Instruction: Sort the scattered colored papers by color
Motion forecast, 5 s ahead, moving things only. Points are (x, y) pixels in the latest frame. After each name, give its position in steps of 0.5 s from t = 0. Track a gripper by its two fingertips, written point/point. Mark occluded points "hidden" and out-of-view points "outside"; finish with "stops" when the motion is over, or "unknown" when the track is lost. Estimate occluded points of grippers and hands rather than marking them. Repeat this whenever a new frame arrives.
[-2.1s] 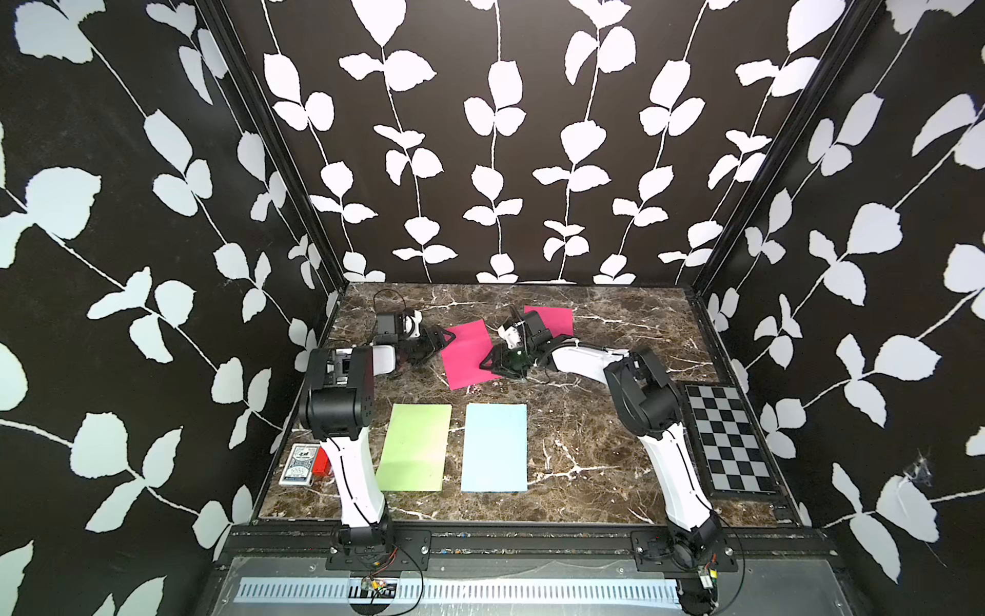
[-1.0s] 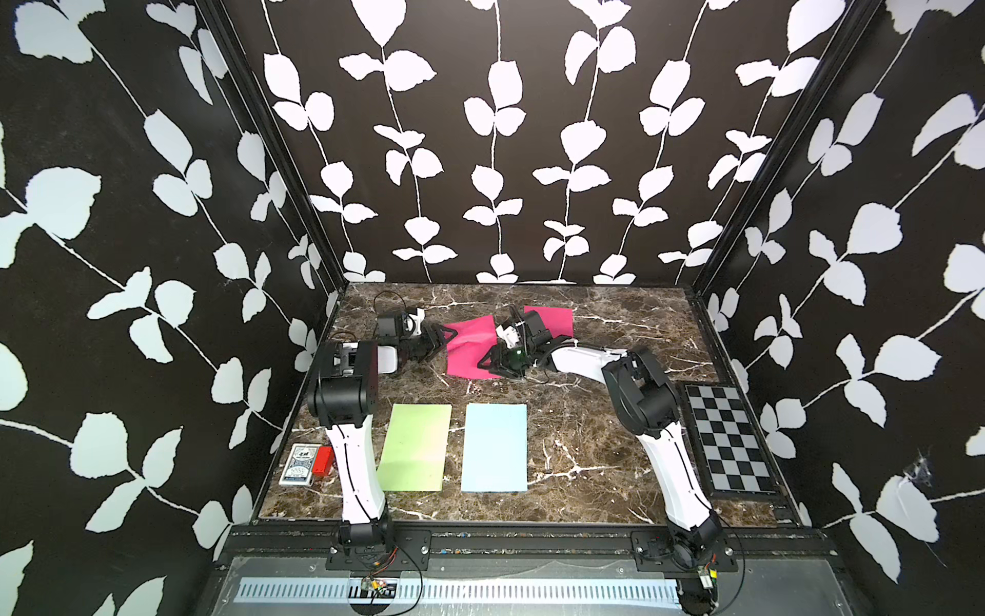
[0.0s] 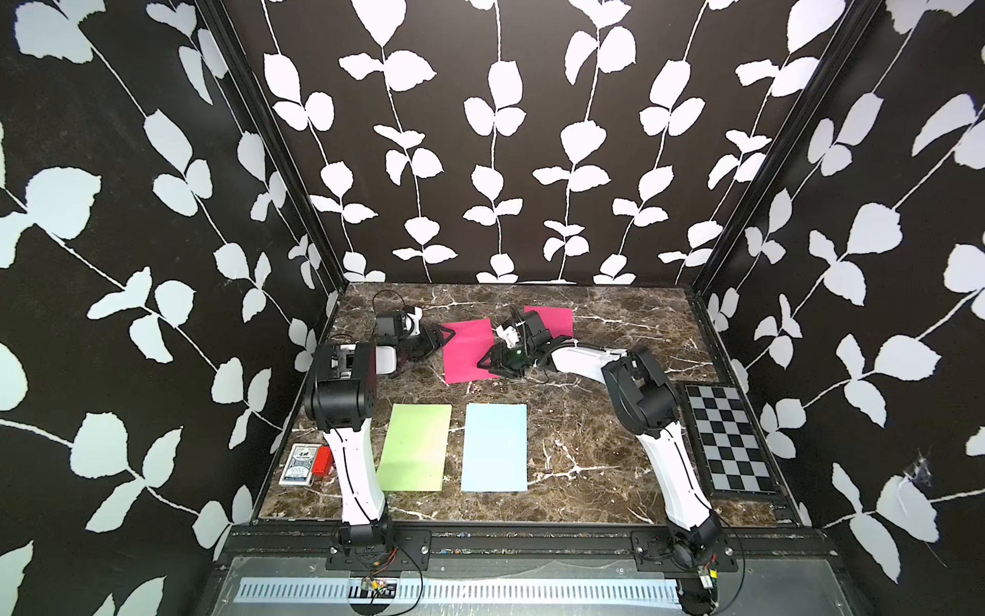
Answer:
pink paper sheet: (471, 350) (471, 350) (471, 350) (469, 350) (468, 347) (466, 344) (481, 339) (533, 351) (596, 409) (601, 433) (601, 442)
robot's left gripper: (440, 344)/(453, 333) (442, 341)/(455, 330) (448, 344)/(457, 334) (454, 352)/(461, 344) (457, 354)/(458, 352) (457, 351)/(457, 350) (469, 330)/(470, 330) (523, 340)/(524, 339) (592, 402)/(593, 402) (590, 432)/(591, 432) (587, 445)/(588, 444)
robot's right gripper: (477, 366)/(488, 371) (477, 366)/(488, 371) (477, 366)/(488, 371) (476, 365)/(487, 371) (476, 366)/(487, 372) (481, 370)/(493, 375) (498, 344)/(510, 346) (556, 342)/(574, 342) (593, 347)/(618, 347) (592, 357)/(618, 357) (586, 363)/(613, 364)

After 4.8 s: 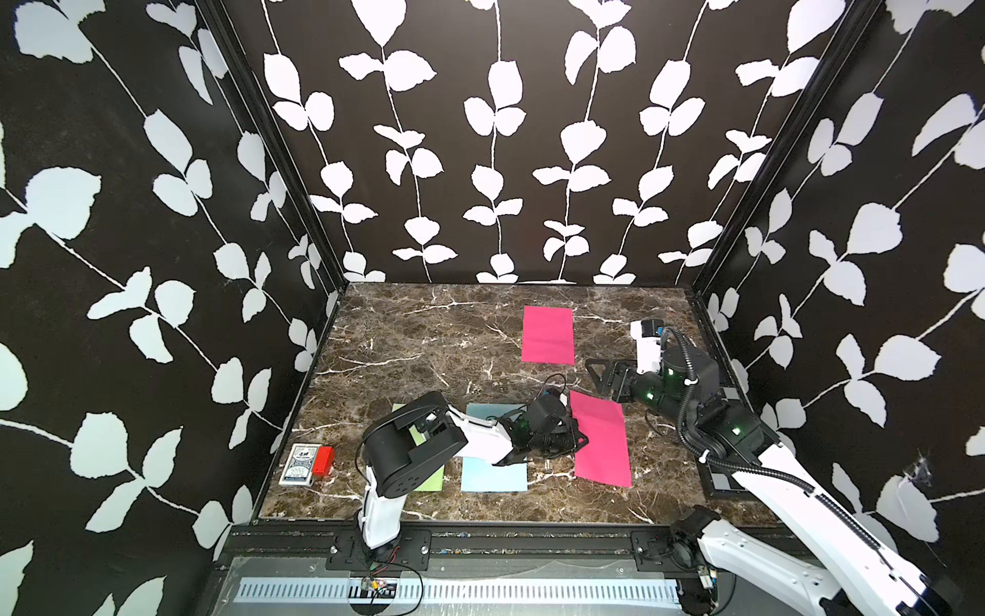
robot's left gripper: (587, 442)/(587, 442) (588, 451)/(589, 450) (583, 453)/(593, 449) (566, 450)/(579, 447) (523, 374)/(538, 371) (530, 342)/(543, 340) (525, 334)/(537, 331) (525, 337)/(537, 333) (525, 335)/(537, 331) stops
robot's right gripper: (587, 362)/(613, 362) (583, 366)/(610, 366) (580, 369)/(607, 370) (579, 367)/(606, 368) (564, 358)/(594, 362) (572, 327)/(593, 340) (564, 328)/(581, 343) (561, 324)/(576, 339) stops

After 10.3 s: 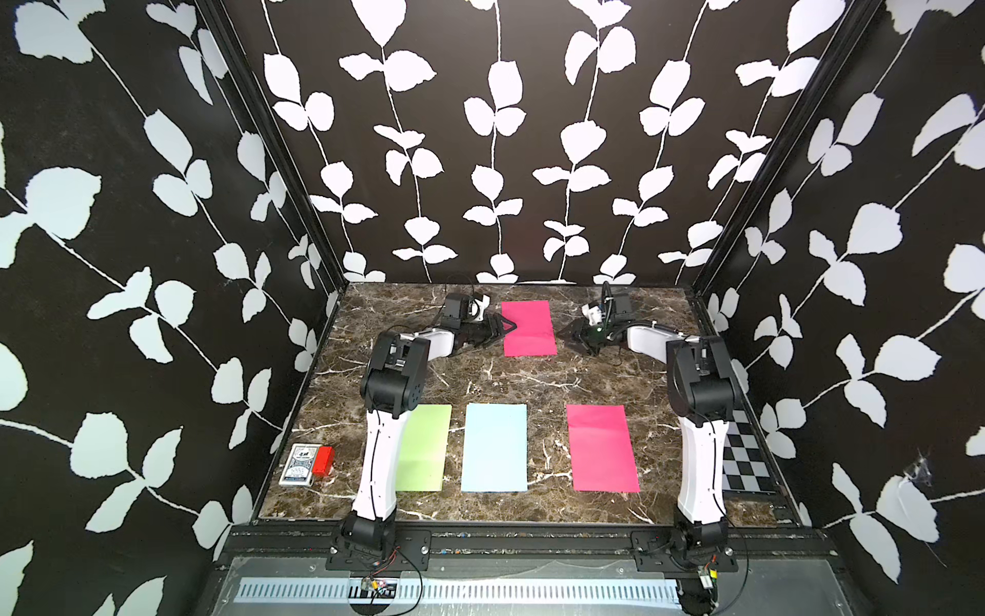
robot's right gripper: (556, 334)/(564, 343) (550, 332)/(559, 339) (547, 326)/(557, 333) (545, 330)/(553, 338) (544, 331)/(549, 341) (543, 336)/(545, 340) (544, 338)/(545, 339) (548, 320)/(549, 321) (548, 323)/(549, 323) (539, 328)/(539, 329) (535, 333)/(536, 334)

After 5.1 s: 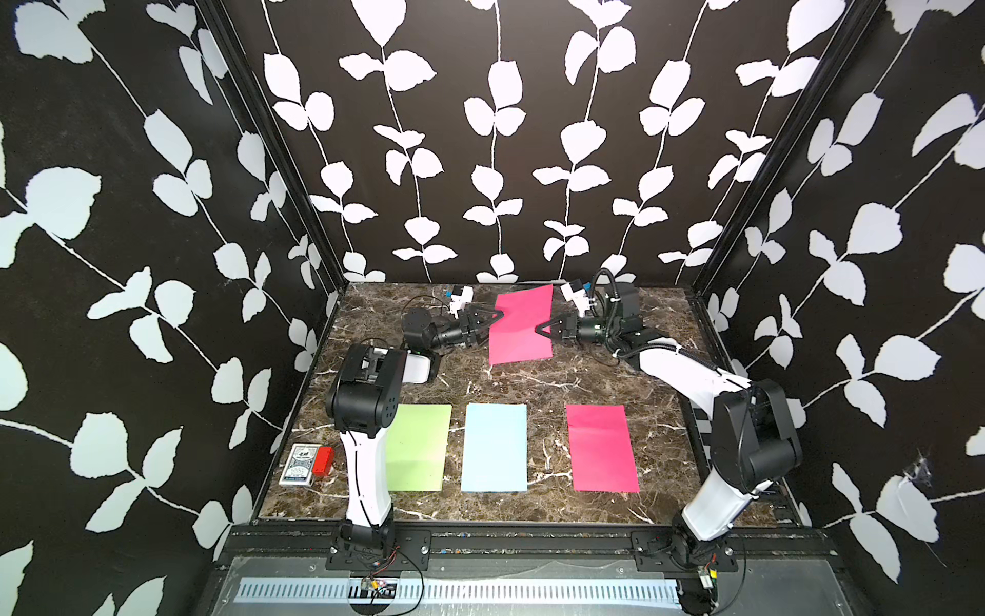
pink paper sheet: (522, 325) (516, 329) (513, 333) (515, 334) (517, 333) (517, 333) (513, 336) (526, 337) (588, 362) (603, 400) (606, 434)
robot's left gripper: (503, 326)/(503, 315) (504, 334)/(505, 324) (503, 336)/(505, 329) (503, 336)/(505, 331) (504, 336)/(504, 335) (504, 338)/(504, 337) (503, 332)/(503, 332) (515, 335)/(515, 335) (580, 360)/(580, 360) (612, 404)/(613, 404) (593, 432)/(593, 431)
robot's right gripper: (535, 330)/(536, 331) (531, 333)/(531, 333) (533, 343)/(533, 343) (535, 343)/(536, 343) (538, 344)/(539, 344) (538, 343)/(540, 344) (542, 336)/(557, 342) (586, 346)/(613, 351) (630, 366)/(666, 373) (637, 369)/(675, 378) (635, 373)/(673, 382)

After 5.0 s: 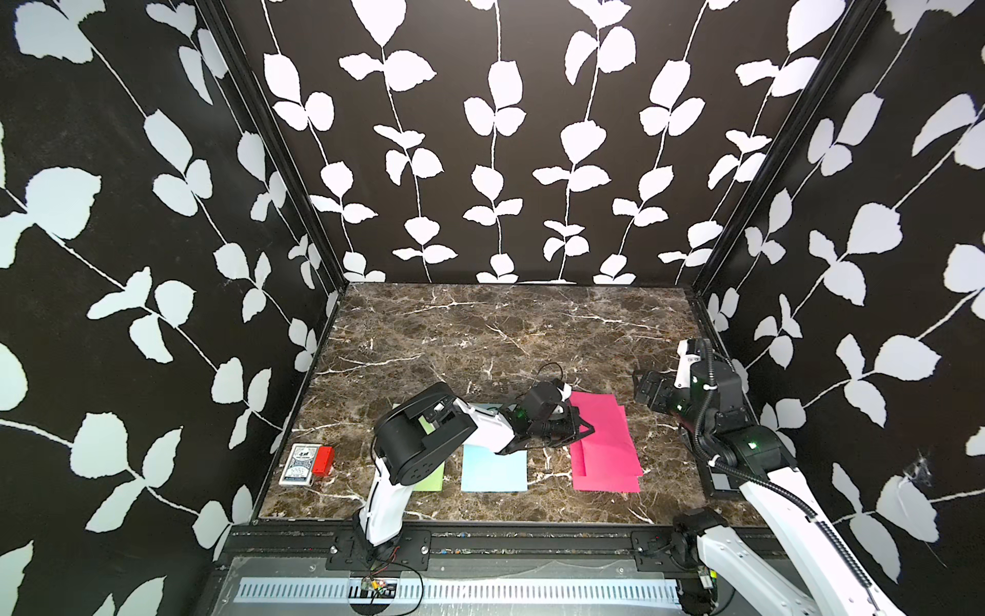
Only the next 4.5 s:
robot's left gripper: (593, 432)/(593, 431) (595, 434)/(596, 434) (594, 442)/(595, 442) (594, 441)/(594, 441) (592, 437)/(593, 437) (589, 441)/(590, 441) (575, 442)/(590, 438) (576, 427)/(593, 427) (574, 430)/(591, 430) (567, 431)/(590, 431)

